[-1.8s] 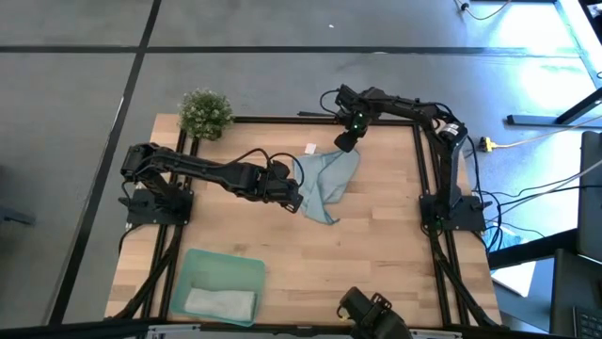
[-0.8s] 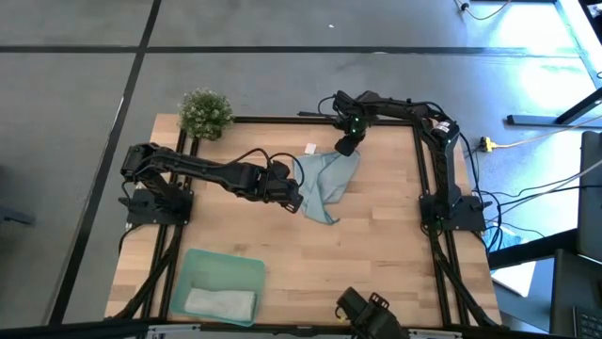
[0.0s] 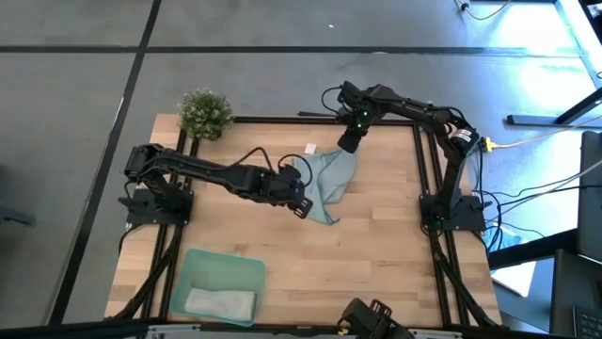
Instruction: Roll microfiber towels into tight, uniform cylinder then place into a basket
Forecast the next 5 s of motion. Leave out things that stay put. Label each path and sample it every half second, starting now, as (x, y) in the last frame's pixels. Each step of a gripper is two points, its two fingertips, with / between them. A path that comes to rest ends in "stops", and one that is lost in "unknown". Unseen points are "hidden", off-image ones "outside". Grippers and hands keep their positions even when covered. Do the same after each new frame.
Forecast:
light blue microfiber towel: (324, 180) (324, 180) (324, 180) (324, 180) (324, 180) (324, 177) (325, 166) (320, 143) (312, 123) (314, 132) (320, 155)
robot's left gripper: (298, 194)/(301, 197) (326, 213)/(327, 218) (329, 218)/(328, 223) (328, 220)/(327, 225) (325, 217)/(324, 222) (320, 220)/(320, 220) (310, 188)/(310, 188) (290, 142)/(290, 142) (271, 105)/(271, 105) (280, 121)/(280, 121) (290, 171)/(290, 171)
robot's right gripper: (348, 142)/(348, 142) (349, 142)/(349, 142) (349, 143)/(349, 143) (348, 142)/(348, 142) (349, 142)/(349, 142) (349, 141)/(349, 141) (356, 128)/(356, 128) (363, 107)/(363, 107) (365, 85)/(365, 85) (368, 99)/(368, 99) (375, 138)/(375, 138)

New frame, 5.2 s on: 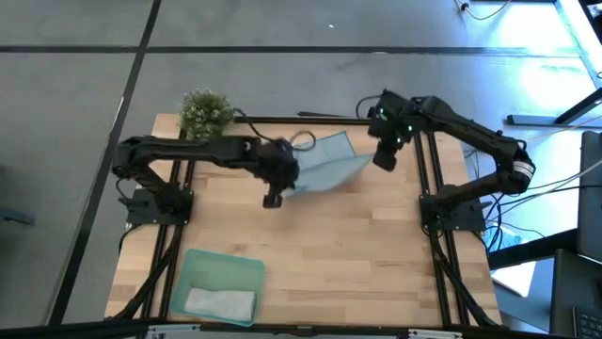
light blue microfiber towel: (323, 165) (327, 181) (328, 187) (328, 192) (327, 194) (328, 194) (332, 188) (335, 184) stops
robot's left gripper: (294, 187)/(294, 187) (299, 231)/(299, 231) (294, 248)/(294, 248) (296, 243)/(295, 247) (289, 223)/(288, 227) (283, 174)/(285, 178) (280, 174)/(282, 178) (278, 187)/(280, 191) stops
robot's right gripper: (376, 155)/(376, 155) (387, 196)/(387, 196) (387, 211)/(387, 211) (380, 211)/(380, 206) (359, 201)/(359, 195) (356, 206)/(356, 201) (360, 193)/(361, 187) (363, 171)/(365, 166) (359, 228)/(357, 223) (352, 246)/(349, 240) (345, 249)/(342, 244)

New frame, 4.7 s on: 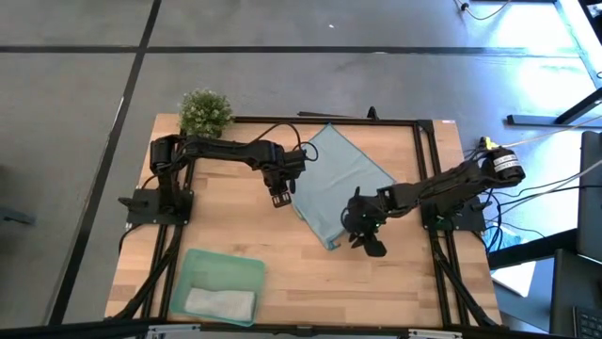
robot's left gripper: (279, 188)/(281, 192) (280, 188)/(281, 192) (280, 188)/(281, 192) (279, 188)/(280, 192) (276, 188)/(276, 192) (277, 190)/(276, 195) (297, 187)/(297, 191) (307, 175)/(309, 179) (298, 194)/(300, 198) (299, 205)/(302, 208) (297, 208)/(299, 211)
robot's right gripper: (352, 248)/(349, 242) (341, 248)/(339, 242) (334, 251)/(333, 246) (326, 253)/(326, 253) (306, 246)/(306, 246) (312, 203)/(312, 203) (314, 161)/(314, 161) (317, 140)/(317, 140) (320, 146)/(320, 146) stops

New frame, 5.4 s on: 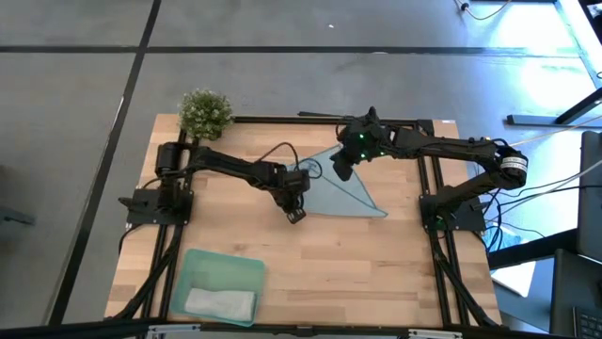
light blue microfiber towel: (332, 188) (325, 193) (317, 198) (312, 193) stops
robot's left gripper: (296, 209)/(296, 209) (294, 200)/(294, 200) (283, 207)/(283, 207) (268, 213)/(268, 213) (268, 212)/(267, 215) (299, 179)/(299, 183) (304, 177)/(304, 181) (304, 175)/(304, 179) (303, 176)/(303, 179) stops
robot's right gripper: (330, 158)/(330, 158) (341, 167)/(341, 167) (334, 176)/(334, 176) (338, 167)/(338, 167) (337, 167)/(337, 167) stops

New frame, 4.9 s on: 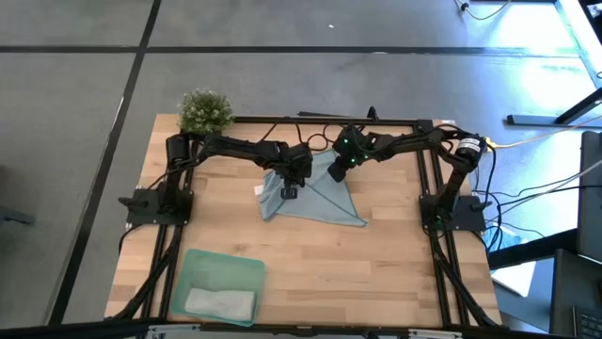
robot's left gripper: (300, 180)/(300, 180) (300, 175)/(300, 175) (293, 187)/(293, 187) (294, 185)/(294, 187) (293, 187)/(293, 187) (293, 185)/(293, 185) (288, 196)/(288, 196) (287, 200)/(287, 200) (285, 204)/(285, 204) stops
robot's right gripper: (333, 166)/(333, 166) (333, 166)/(333, 166) (333, 166)/(333, 166) (332, 165)/(332, 165) (332, 165)/(332, 165) (335, 164)/(335, 164) (341, 160)/(341, 160) (365, 207)/(365, 206) (369, 221)/(367, 214) (369, 221)/(367, 214) (367, 217)/(367, 216)

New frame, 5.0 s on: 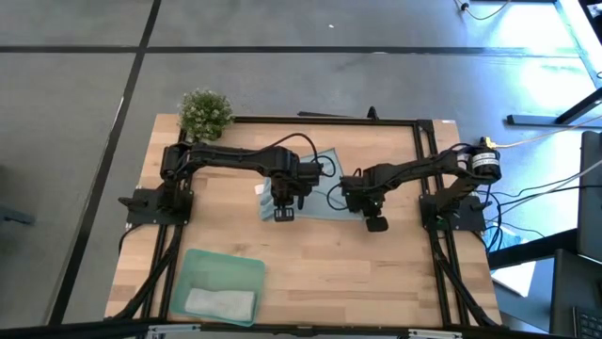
light blue microfiber towel: (312, 190) (310, 183) (306, 169) (303, 133) (310, 123) (315, 147) (315, 185) (314, 192) (312, 191) stops
robot's left gripper: (285, 205)/(285, 205) (281, 192)/(281, 192) (278, 148)/(278, 148) (256, 101)/(256, 101) (266, 86)/(266, 86) (272, 149)/(272, 149) (271, 191)/(271, 191) (264, 196)/(264, 196) (268, 172)/(268, 172) (267, 169)/(267, 169) (267, 160)/(268, 164)
robot's right gripper: (367, 217)/(367, 216) (359, 193)/(359, 193) (356, 149)/(356, 149) (362, 103)/(362, 103) (366, 96)/(366, 96) (367, 141)/(367, 141) (366, 188)/(366, 188) (369, 199)/(369, 199) (369, 179)/(369, 179) (364, 169)/(364, 168) (356, 168)/(359, 161)

